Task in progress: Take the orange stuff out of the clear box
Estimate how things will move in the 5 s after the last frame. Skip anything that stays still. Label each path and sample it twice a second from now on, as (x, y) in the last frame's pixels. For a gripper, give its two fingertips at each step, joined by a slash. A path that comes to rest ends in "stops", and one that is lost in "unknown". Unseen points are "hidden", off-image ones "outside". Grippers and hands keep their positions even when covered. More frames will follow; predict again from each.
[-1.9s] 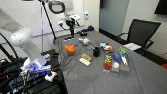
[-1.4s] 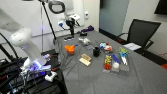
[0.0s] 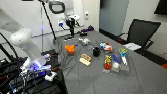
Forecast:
gripper: (74, 38)/(72, 33) (73, 38)/(72, 33) (72, 39)/(72, 36) (72, 44)/(72, 40) (71, 47)/(71, 43) (71, 48)/(71, 43) (71, 49)/(71, 44) (70, 51)/(71, 46) (71, 51)/(71, 46) (72, 50)/(72, 47) (72, 50)/(72, 50)

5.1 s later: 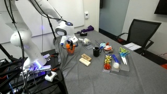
gripper: (72, 50)/(72, 50) (73, 50)/(73, 49) (73, 49)/(73, 49) (72, 49)/(72, 49) (71, 45)/(71, 45) (71, 47)/(71, 44) (70, 48)/(69, 44) (70, 49)/(70, 45) (71, 50)/(71, 48) (72, 50)/(72, 49) (71, 47)/(71, 46)

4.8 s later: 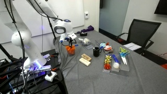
orange glove: (71, 49) (71, 47) (72, 43) (77, 39) (83, 39) (87, 40) (88, 41) (89, 43) (89, 44) (89, 46) (89, 46)
gripper: (71, 48)/(71, 48) (71, 44)/(71, 44) (72, 39)/(72, 39) (77, 34)/(77, 34) (83, 35)/(83, 34) (87, 35)/(87, 35) (90, 38)/(90, 38) (89, 41)/(90, 41) (88, 42)/(88, 42) (89, 45)/(89, 45) (90, 46)/(90, 45)

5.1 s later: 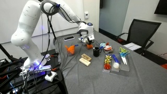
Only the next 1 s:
gripper: (90, 46)/(90, 45) (89, 43)/(91, 39) (87, 41)/(89, 36)

